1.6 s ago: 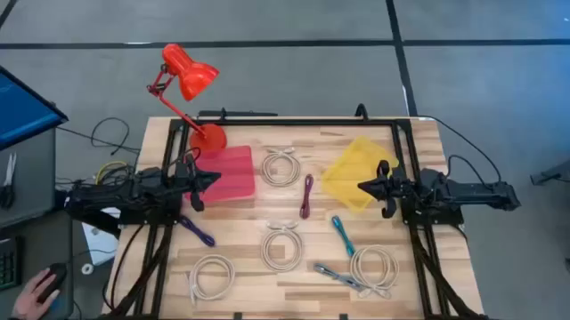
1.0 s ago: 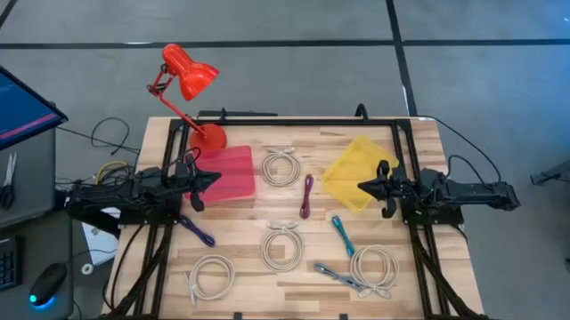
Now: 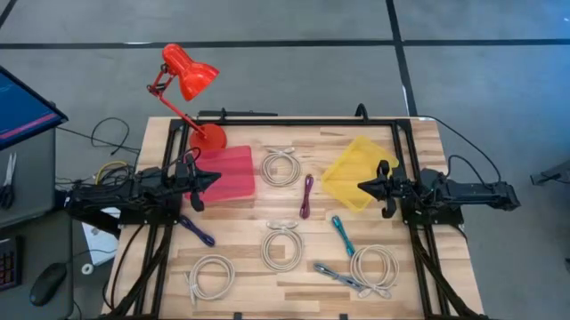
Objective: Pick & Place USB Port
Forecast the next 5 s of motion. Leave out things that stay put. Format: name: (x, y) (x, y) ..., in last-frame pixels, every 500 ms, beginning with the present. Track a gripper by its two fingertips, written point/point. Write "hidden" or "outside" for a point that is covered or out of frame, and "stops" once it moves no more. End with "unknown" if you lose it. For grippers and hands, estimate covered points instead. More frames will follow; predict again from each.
robot's left gripper: (221, 175)/(221, 175) (221, 174)/(221, 174) (221, 174)/(221, 174) (221, 174)/(221, 174) (221, 174)/(221, 174) (221, 174)/(221, 174) (221, 173)/(221, 174) (218, 169)/(218, 169) (227, 166)/(227, 166) (245, 165)/(245, 165) (256, 162)/(256, 162)
robot's right gripper: (357, 184)/(357, 184) (357, 184)/(357, 184) (357, 184)/(357, 184) (357, 184)/(357, 184) (358, 184)/(358, 184) (358, 184)/(358, 184) (358, 184)/(358, 184) (365, 178)/(365, 178) (373, 171)/(373, 171) (363, 168)/(363, 168) (364, 163)/(364, 163)

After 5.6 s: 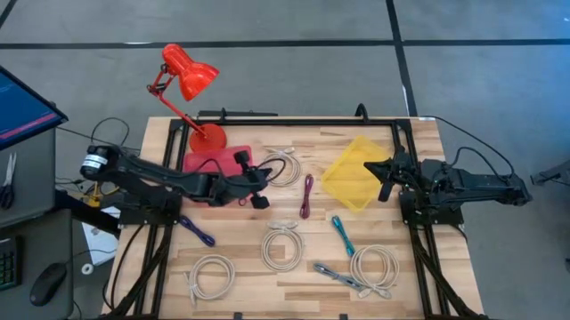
white coiled cable: (281, 167) (281, 167) (281, 167) (281, 167) (281, 167) (281, 167) (281, 166) (283, 163) (276, 157) (246, 156) (227, 161)
robot's left gripper: (271, 169)/(272, 169) (277, 174)/(277, 174) (280, 175)/(281, 182) (283, 177)/(285, 184) (283, 171)/(285, 179) (282, 177)/(284, 185) (286, 177)/(288, 184) (289, 178)/(289, 178) (292, 175)/(292, 176) (252, 175)/(252, 175) (228, 175)/(228, 176)

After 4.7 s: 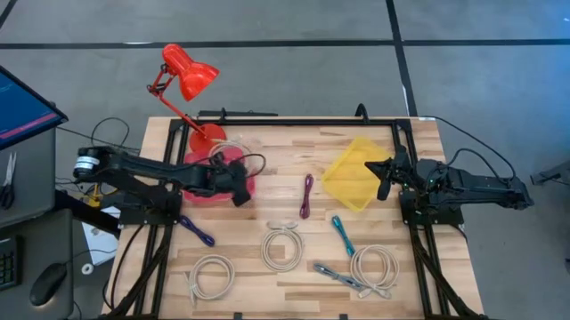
white coiled cable: (230, 157) (226, 164) (221, 170) (217, 177) stops
robot's left gripper: (241, 173)/(242, 174) (223, 180)/(224, 181) (225, 181)/(228, 184) (239, 180)/(242, 185) (254, 185)/(255, 189) stops
robot's right gripper: (365, 162)/(365, 162) (365, 162)/(365, 162) (365, 162)/(365, 162) (364, 162)/(364, 162) (362, 173)/(362, 173) (353, 186)/(353, 186) (356, 195)/(356, 195) (352, 219)/(355, 217) (343, 235)/(350, 231) (340, 243)/(348, 237) (342, 241)/(343, 240)

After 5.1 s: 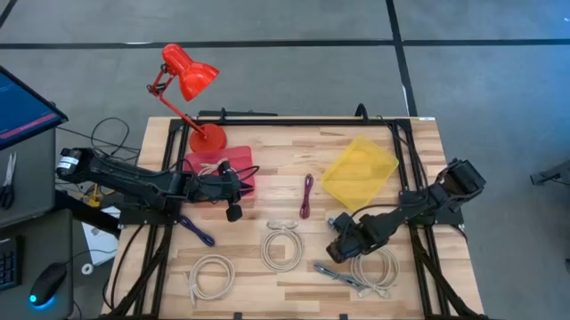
teal bundled cable: (344, 236) (338, 212) (352, 180) (360, 169) (366, 163) (366, 164) (363, 170) stops
robot's right gripper: (341, 240)/(342, 239) (336, 214)/(337, 214) (352, 182)/(352, 181) (358, 165)/(359, 165) (363, 163)/(364, 162) (363, 164)/(364, 164) (361, 166)/(365, 164) (348, 170)/(351, 166) (317, 182)/(318, 178) (311, 182)/(311, 176) (307, 181)/(307, 175)

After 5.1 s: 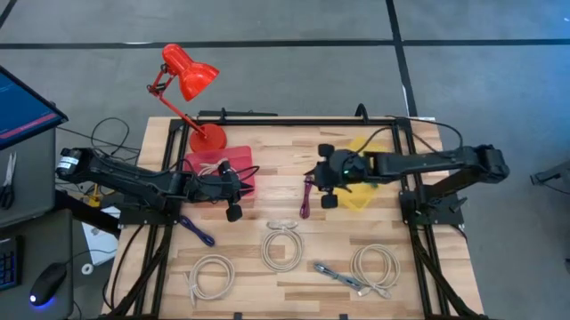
magenta bundled cable: (306, 196) (306, 196) (306, 196) (306, 197) (306, 199) (306, 189) (308, 176) (309, 164) (342, 164) (352, 172) (352, 178)
robot's right gripper: (304, 180)/(304, 175) (301, 184)/(297, 172) (312, 195)/(306, 184) (309, 201)/(302, 191) (308, 201)/(304, 195) (301, 197)/(301, 197) (290, 188)/(290, 188) (311, 162)/(311, 162) (344, 164)/(344, 164) (354, 173)/(354, 173) (353, 180)/(353, 180)

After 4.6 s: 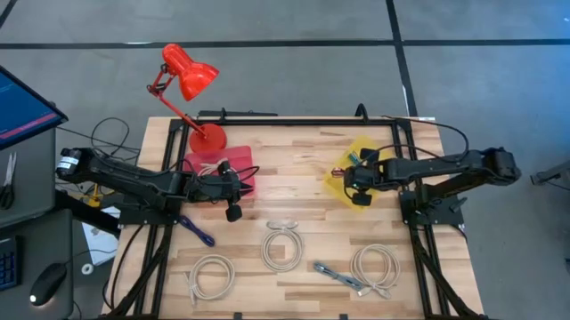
robot's left gripper: (253, 188)/(253, 190) (253, 188)/(253, 190) (253, 188)/(253, 190) (253, 188)/(253, 190) (253, 188)/(253, 190) (257, 184)/(258, 187) (258, 186)/(258, 189) (261, 198)/(261, 199) (264, 203)/(264, 204) (267, 222)/(268, 225) (264, 231)/(267, 238)
robot's right gripper: (354, 174)/(354, 174) (353, 180)/(353, 180) (352, 182)/(353, 177) (336, 179)/(337, 173) (325, 178)/(326, 172) (324, 170)/(326, 164) (339, 169)/(340, 167) (344, 168)/(344, 168) stops

